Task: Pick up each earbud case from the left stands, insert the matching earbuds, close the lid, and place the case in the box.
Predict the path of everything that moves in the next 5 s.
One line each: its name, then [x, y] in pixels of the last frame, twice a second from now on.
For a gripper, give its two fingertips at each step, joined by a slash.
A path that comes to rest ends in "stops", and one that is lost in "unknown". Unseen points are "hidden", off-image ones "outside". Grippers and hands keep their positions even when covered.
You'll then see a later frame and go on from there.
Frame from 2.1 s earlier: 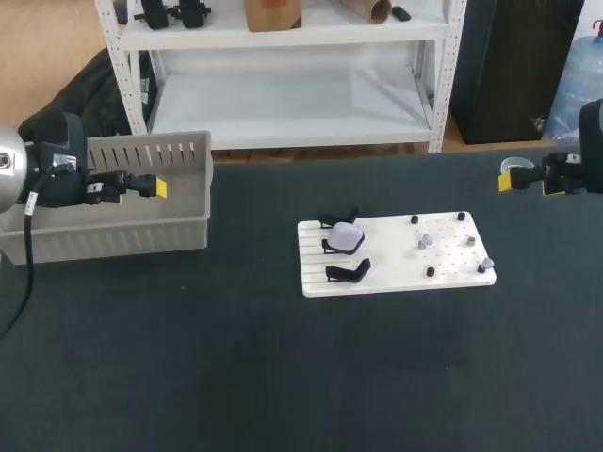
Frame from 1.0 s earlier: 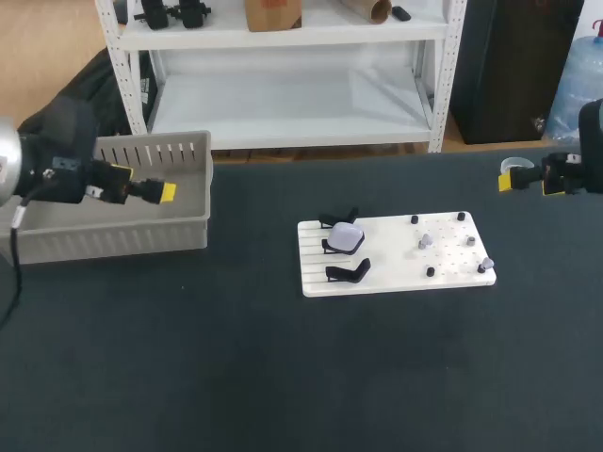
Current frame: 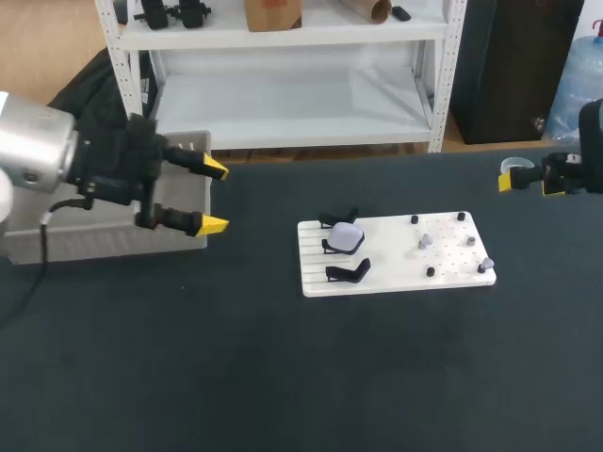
robot's left gripper: [224, 175]/[223, 222] [265, 195]/[268, 236] [293, 207]/[298, 244] [305, 211]/[311, 249] [322, 224]/[327, 246] [322, 223]/[330, 248] [331, 227]/[338, 250] [335, 229]/[341, 251] [338, 232]/[343, 250] [343, 234]/[347, 250] [345, 238]/[347, 247]

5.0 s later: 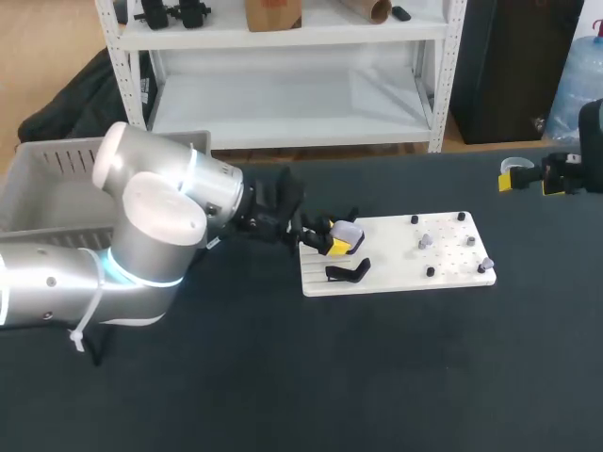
lavender earbud case: [345, 235] [339, 223] [344, 211] [357, 204] [371, 196] [377, 194] [379, 196] [356, 193] [331, 184] [323, 176] [323, 172]
robot's left gripper: [345, 238]/[347, 247] [343, 229]/[344, 238] [333, 205]/[334, 214] [358, 192]/[359, 203] [374, 190]/[375, 201] [379, 197]/[379, 208] [382, 201]/[382, 212] [360, 198]/[361, 209] [332, 187]/[333, 198] [326, 182]/[328, 192] [329, 176]/[330, 186]
robot's right gripper: [503, 185]/[544, 189] [503, 185]/[544, 189] [503, 185]/[544, 189] [429, 202]/[471, 197] [397, 212]/[437, 206] [391, 207]/[430, 201] [394, 200]/[433, 194] [414, 211]/[454, 195] [449, 241]/[496, 225] [465, 266]/[515, 246] [466, 269]/[519, 248]

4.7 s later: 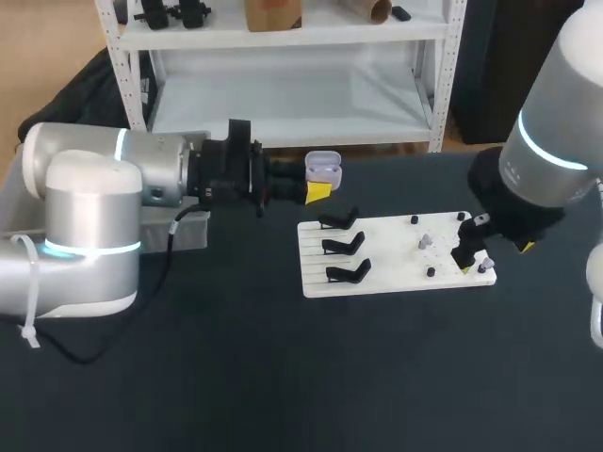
lavender earbud: [486, 264] hidden hidden hidden hidden [486, 264] [492, 253] [484, 237] [468, 218] [459, 210] hidden
robot's right gripper: [466, 267]/[518, 247] [467, 278]/[517, 254] [479, 293]/[524, 263] [485, 281]/[505, 268] [482, 273]/[501, 261] [485, 274]/[502, 264] [491, 268]/[499, 264] [501, 243]/[510, 238] [475, 221]/[485, 215] [453, 217]/[462, 210] [442, 213]/[452, 207]

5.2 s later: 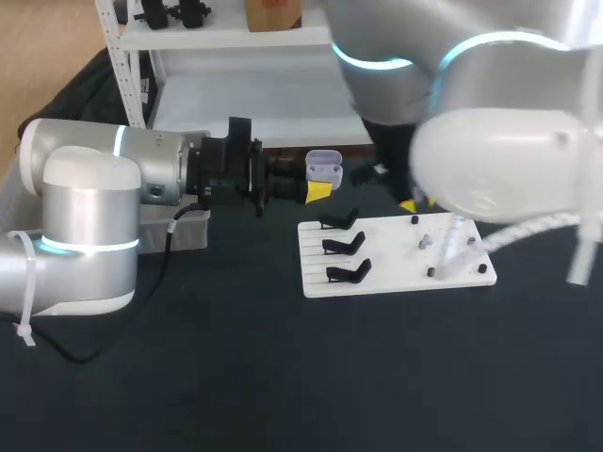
lavender earbud: hidden hidden [356, 181] [352, 175] [348, 169] [342, 166] [333, 165] [323, 165] stops
robot's right gripper: [418, 205]/[429, 201] [367, 187]/[378, 187] [360, 185]/[371, 189] [363, 177]/[373, 182] [349, 173]/[356, 179] [349, 165]/[356, 171] [329, 160]/[334, 167] [327, 162]/[333, 169] [332, 164]/[338, 171] stops

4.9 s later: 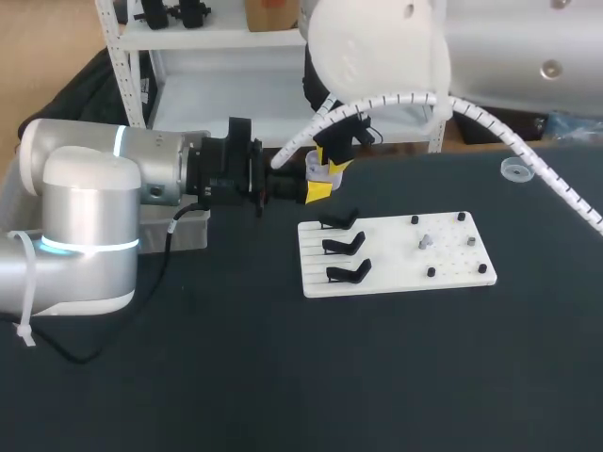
robot's right gripper: [330, 167]/[335, 174] [329, 170]/[335, 177] [330, 171]/[336, 177] [329, 169]/[338, 178] [324, 155]/[334, 166] [343, 148]/[369, 164] [358, 145]/[418, 177] [374, 148]/[437, 175] [437, 172]/[500, 189] [424, 204]/[481, 223] [422, 211]/[479, 229]

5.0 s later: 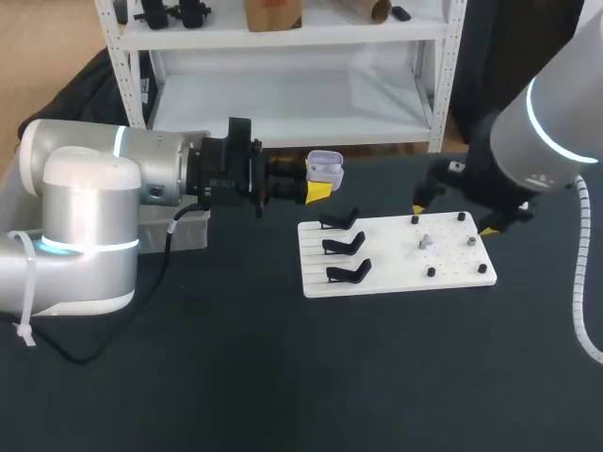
robot's right gripper: [422, 211]/[479, 229] [421, 241]/[474, 249] [406, 237]/[458, 245] [413, 239]/[446, 245] [414, 245]/[439, 250] [414, 245]/[437, 250] [419, 247]/[436, 250] [420, 247]/[433, 250] [427, 248]/[427, 248] [426, 244]/[435, 246] [411, 242]/[441, 252]

